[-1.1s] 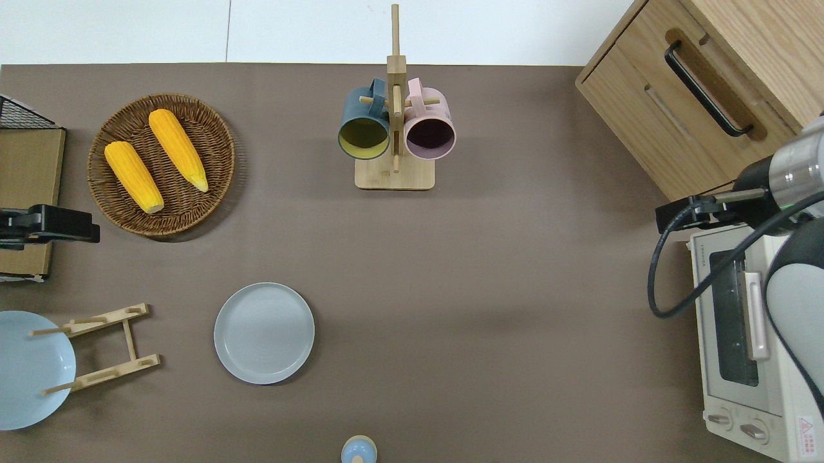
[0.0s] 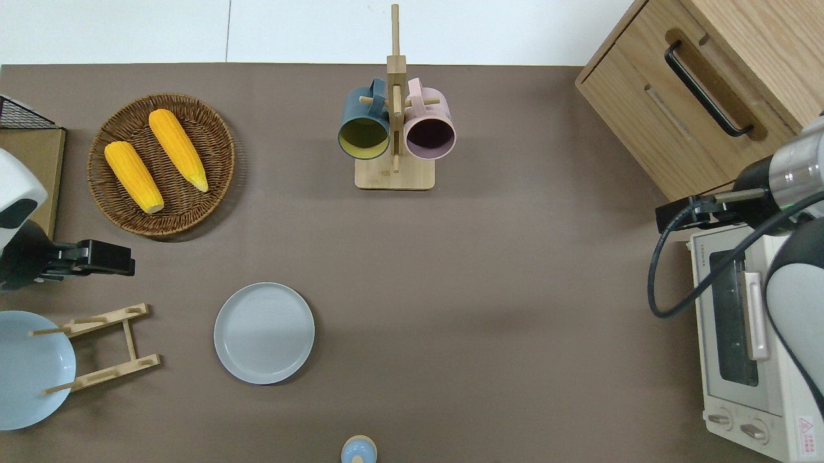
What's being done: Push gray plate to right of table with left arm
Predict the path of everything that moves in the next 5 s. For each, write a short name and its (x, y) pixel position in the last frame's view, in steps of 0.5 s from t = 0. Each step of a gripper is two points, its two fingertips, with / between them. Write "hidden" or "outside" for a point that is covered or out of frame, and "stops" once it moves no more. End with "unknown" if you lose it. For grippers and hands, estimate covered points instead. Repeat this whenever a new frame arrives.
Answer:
gray plate: (264, 333) (264, 333) (264, 333) (264, 333) (264, 333) (264, 333) (264, 333) (268, 332) (270, 330) (304, 321) (364, 314)
robot's left gripper: (131, 270)/(65, 274) (160, 297)/(98, 300) (197, 309)/(140, 312) (212, 317)/(160, 321) (224, 327)/(175, 330) (239, 330)/(193, 332) (240, 329)/(196, 332) (224, 329)/(218, 329) (222, 329)/(222, 329) (257, 323)/(256, 323) (318, 320)/(317, 320)

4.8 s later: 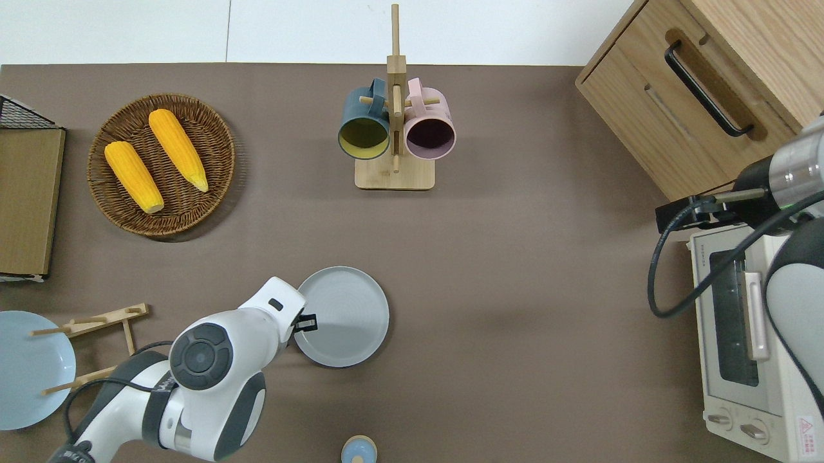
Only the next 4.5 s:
gray plate: (341, 316) (399, 311) (456, 313) (504, 304) (515, 302) stops
robot's left gripper: (295, 321)/(294, 321) (348, 319)/(347, 319) (406, 323)/(405, 323) (460, 316)/(460, 316) (475, 310)/(465, 313) (492, 301)/(450, 314) (473, 291)/(427, 304) (395, 278)/(343, 289) (292, 276)/(235, 280) (182, 277)/(120, 276)

